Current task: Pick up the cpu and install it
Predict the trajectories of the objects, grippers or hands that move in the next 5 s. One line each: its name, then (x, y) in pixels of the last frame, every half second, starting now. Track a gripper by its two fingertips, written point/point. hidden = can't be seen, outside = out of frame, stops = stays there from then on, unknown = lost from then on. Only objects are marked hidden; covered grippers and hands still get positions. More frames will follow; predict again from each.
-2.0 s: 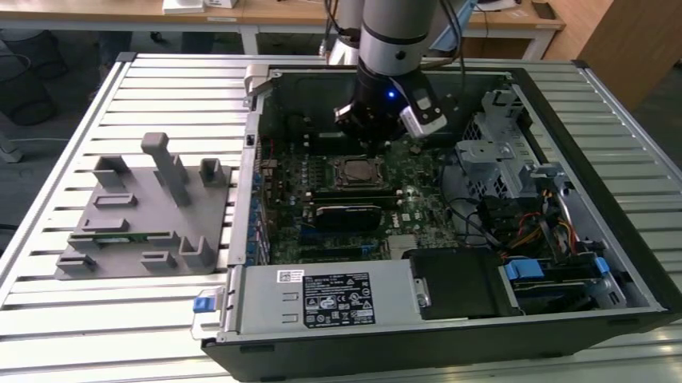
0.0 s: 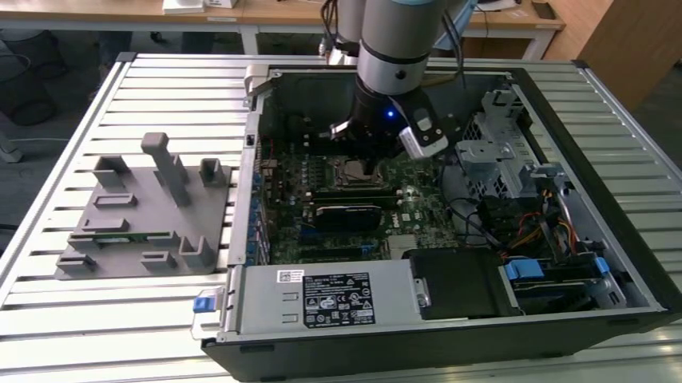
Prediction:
gripper: (366, 175)/(366, 175) (362, 178)/(362, 178) (358, 180)/(357, 180) (351, 182)/(351, 182) (351, 185)/(350, 186) (350, 188)/(350, 188) (350, 187)/(349, 187) (350, 187)/(349, 187) (349, 187)/(349, 187) (347, 187)/(347, 187) (345, 190)/(345, 190)

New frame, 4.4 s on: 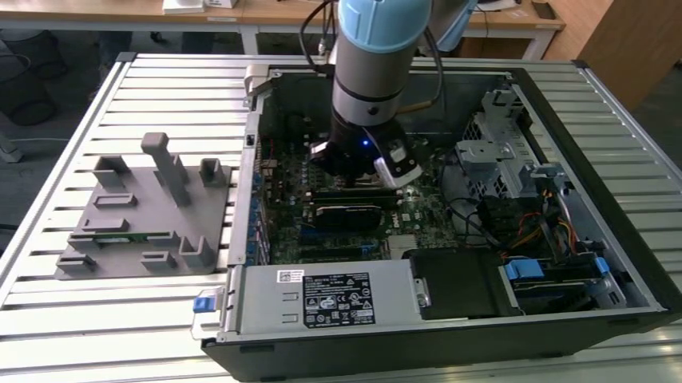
gripper: (348, 187)/(348, 187) (345, 189)/(345, 189) (345, 192)/(344, 192) (344, 192)/(344, 193) (343, 193)/(343, 193) (339, 192)/(339, 192) (336, 191)/(335, 191) stops

